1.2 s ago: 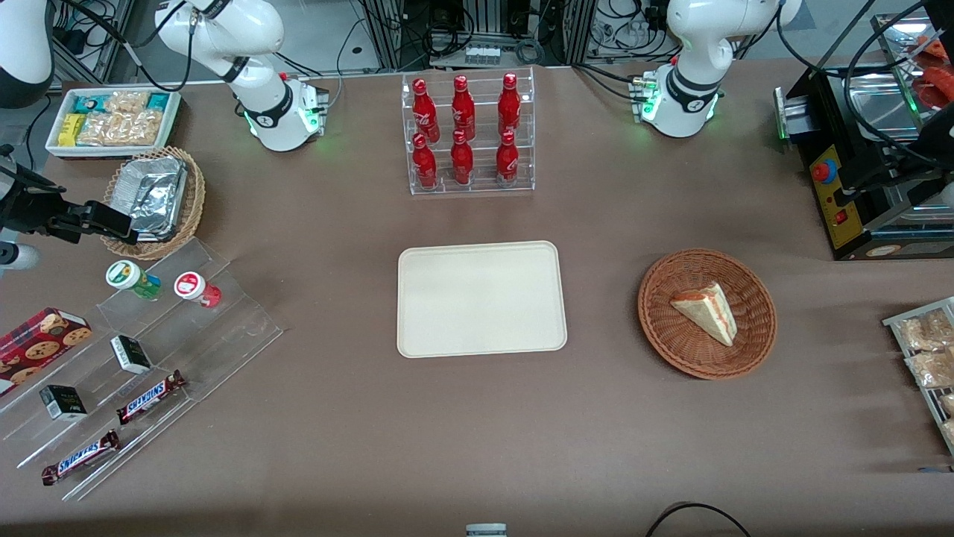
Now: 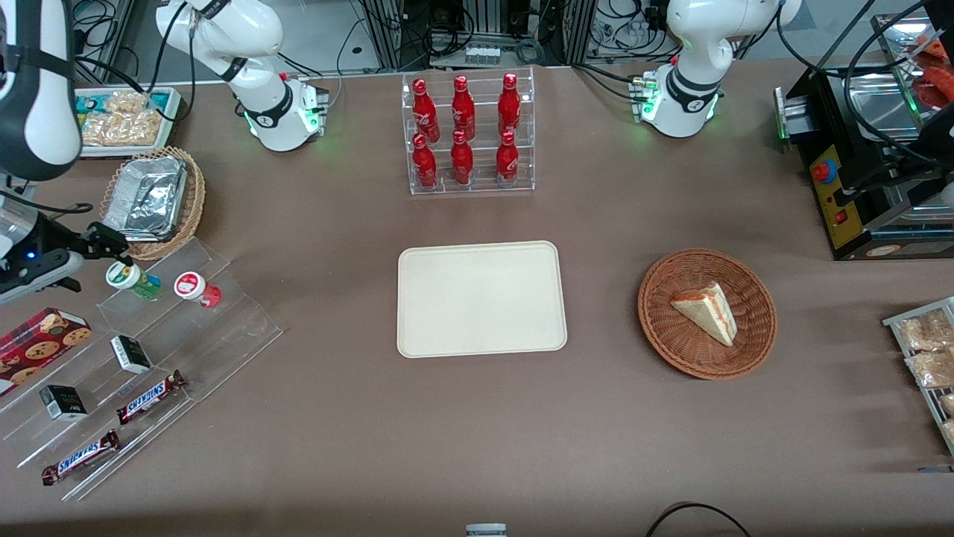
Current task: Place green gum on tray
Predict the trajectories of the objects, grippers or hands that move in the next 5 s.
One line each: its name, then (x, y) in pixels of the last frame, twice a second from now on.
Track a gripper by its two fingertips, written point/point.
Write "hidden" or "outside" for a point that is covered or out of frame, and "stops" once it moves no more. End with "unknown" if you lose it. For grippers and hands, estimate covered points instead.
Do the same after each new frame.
green gum canister with white lid: (133, 279) (133, 279) (133, 279) (133, 279) (133, 279) (135, 273) (182, 255) (272, 237) hidden hidden hidden
gripper: (81, 288)/(129, 265) (84, 292)/(129, 267) (99, 293)/(143, 269) (105, 294)/(147, 270) (113, 291)/(142, 275) (116, 286)/(142, 270) (140, 260)/(169, 243) (251, 238)/(282, 227) (366, 241)/(396, 238) (452, 260)/(479, 260) (472, 275)/(497, 275)

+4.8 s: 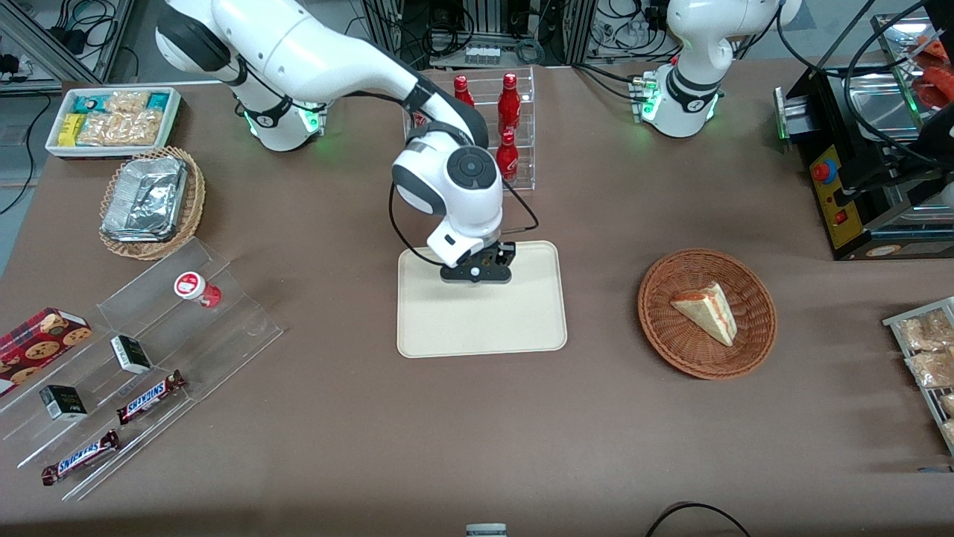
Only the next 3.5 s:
gripper: (469, 270)/(495, 270) (468, 280)/(492, 281) (468, 282)/(492, 283) (459, 286)/(498, 287) (415, 262)/(461, 266) (314, 223)/(368, 224) (184, 208)/(242, 208) (95, 197)/(155, 200)

